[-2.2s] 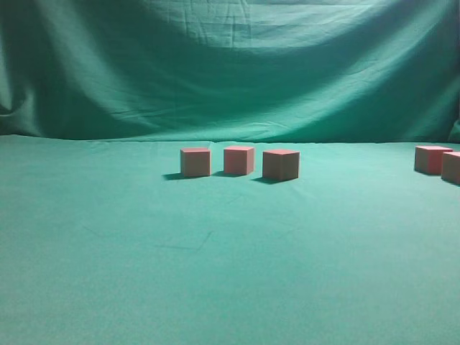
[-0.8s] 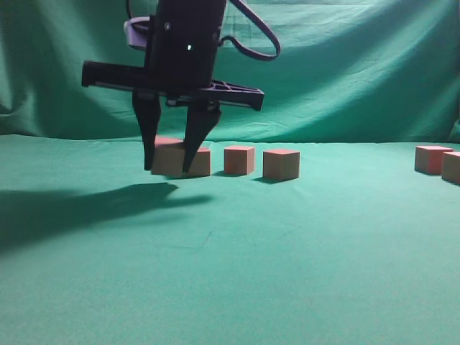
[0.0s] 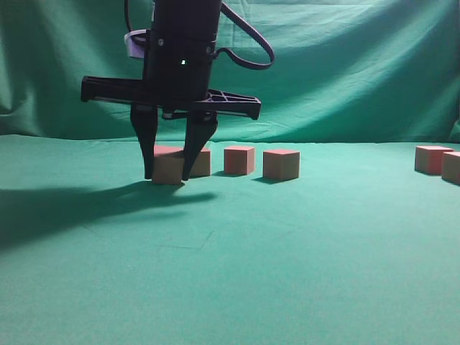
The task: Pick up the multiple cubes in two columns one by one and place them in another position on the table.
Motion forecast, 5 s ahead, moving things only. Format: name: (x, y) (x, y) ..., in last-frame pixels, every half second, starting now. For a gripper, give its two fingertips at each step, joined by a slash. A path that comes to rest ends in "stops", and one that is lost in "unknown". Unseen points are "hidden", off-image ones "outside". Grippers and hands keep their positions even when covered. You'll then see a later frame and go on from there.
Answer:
pink cube: hidden hidden hidden hidden hidden hidden hidden hidden hidden (396, 71) (307, 107)
black robot gripper: (148, 178)/(185, 180) (124, 175)/(215, 178) (149, 19)/(245, 32) outside outside outside outside (457, 193)/(459, 191) outside (367, 88)/(418, 87) (281, 123)/(325, 121)

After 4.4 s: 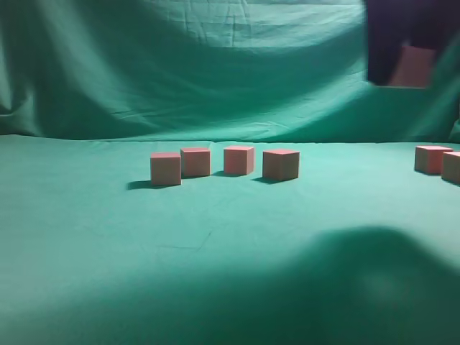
pink cube: (407, 67) (318, 102) (228, 138) (189, 168) (185, 178) stops
black robot gripper: (377, 83)/(429, 83) (291, 118)/(337, 116) (205, 153)/(244, 150) (168, 184)/(205, 180) (165, 194)/(204, 189) (160, 196)/(211, 186) outside outside outside outside outside

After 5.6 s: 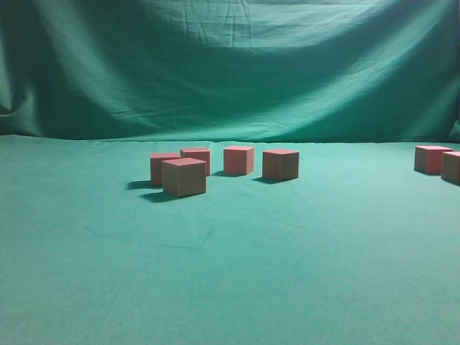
pink cube: hidden hidden hidden (401, 77) (283, 89) (244, 150) (228, 169) (226, 182) stops
black robot gripper: outside outside outside (378, 95)/(419, 95) (265, 106)/(298, 105) (228, 168)/(257, 164) (214, 188)/(241, 183) (211, 201)/(239, 194) (199, 199)/(251, 178) (219, 88)/(267, 84) outside

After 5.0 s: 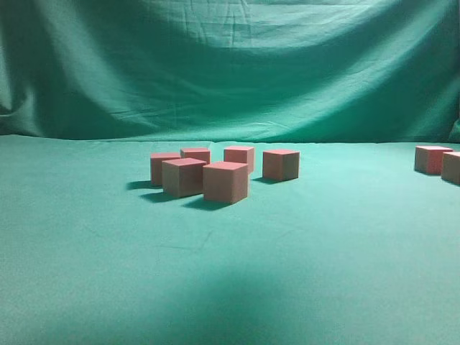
pink cube: (458, 168) (458, 168) (458, 168) (458, 168) (458, 168) (458, 168) hidden (393, 45) (310, 46) (307, 127) (282, 158)
black robot gripper: outside outside outside (421, 136)/(459, 136) (423, 163)/(459, 163) (431, 178)/(459, 177) (443, 118)/(459, 119) (364, 58)/(413, 63) (275, 62)/(335, 66) (267, 142)/(326, 144) (250, 172)/(300, 172)

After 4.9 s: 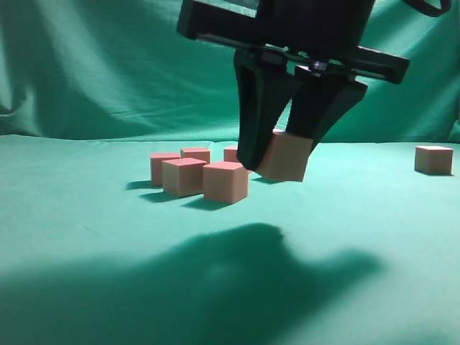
pink cube: (282, 155) (282, 167) (279, 179) (275, 192) stops
black robot gripper: (249, 169)/(300, 170) (255, 182)/(301, 180) (245, 193)/(305, 186) (234, 203)/(310, 191) (245, 59)/(330, 64) outside outside outside outside outside outside

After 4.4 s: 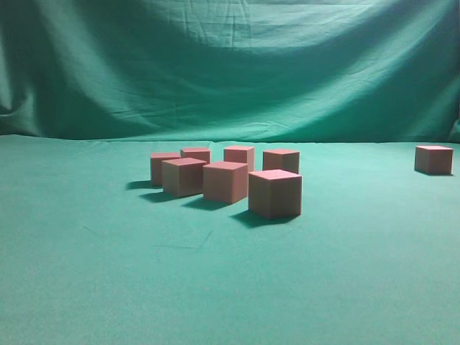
pink cube: hidden hidden hidden hidden (298, 64) (282, 145) (274, 202) (273, 209) stops
black robot gripper: outside outside outside (377, 48)/(407, 58) (272, 83)/(329, 96) (261, 173)/(312, 173) (262, 233)/(298, 220) (261, 241)/(296, 227) (261, 241)/(295, 227) (260, 212)/(322, 192) (282, 128)/(369, 109)

